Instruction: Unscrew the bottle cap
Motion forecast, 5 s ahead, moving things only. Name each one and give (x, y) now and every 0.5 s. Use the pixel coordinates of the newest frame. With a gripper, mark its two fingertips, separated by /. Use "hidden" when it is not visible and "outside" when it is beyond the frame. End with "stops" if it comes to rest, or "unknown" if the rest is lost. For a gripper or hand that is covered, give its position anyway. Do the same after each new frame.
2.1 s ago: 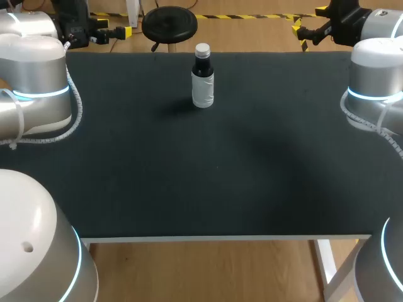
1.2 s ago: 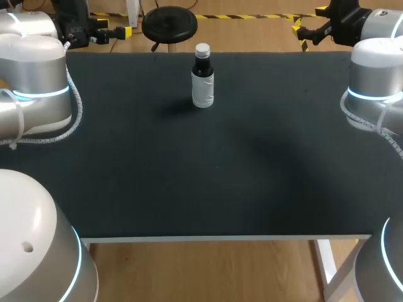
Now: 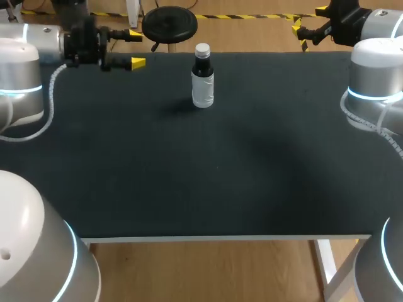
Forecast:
robot's left gripper: (143, 38)/(145, 58) (161, 42)/(158, 61) (181, 45)/(175, 63) (189, 47)/(182, 64) (198, 50)/(190, 66) (203, 49)/(194, 65) (207, 50)/(199, 67) (211, 52)/(203, 68) (214, 52)/(206, 68) (213, 56)/(209, 63) (212, 56)/(208, 63)

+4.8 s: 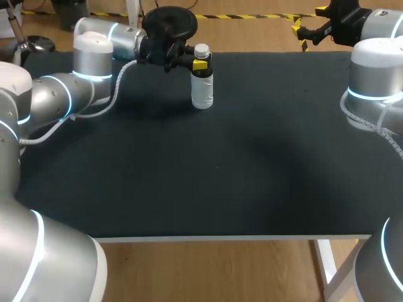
robot's right gripper: (293, 27)/(314, 11) (293, 27)/(314, 11) (293, 27)/(314, 11) (293, 27)/(314, 11) (292, 27)/(313, 11) (265, 36)/(280, 20) (233, 47)/(250, 31) (216, 56)/(234, 39) (202, 56)/(221, 39) (191, 58)/(211, 43) (185, 61)/(204, 47)

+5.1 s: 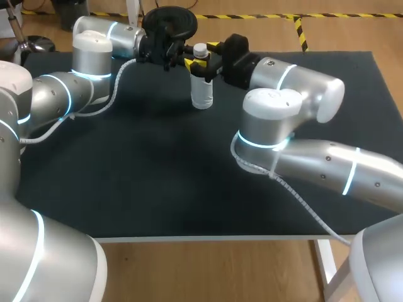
white bottle cap: (200, 50) (200, 50) (201, 50) (201, 50) (201, 50) (201, 50) (201, 50) (202, 48) (205, 45) (226, 54) (252, 66)
robot's right gripper: (185, 60)/(204, 46) (184, 58)/(204, 44) (188, 56)/(209, 42) (189, 53)/(209, 40) (189, 52)/(206, 41) (194, 49)/(203, 44) (192, 51)/(200, 45) (198, 50)/(203, 43) (201, 48)/(202, 40) (223, 34)/(221, 27) (261, 57)/(260, 51)

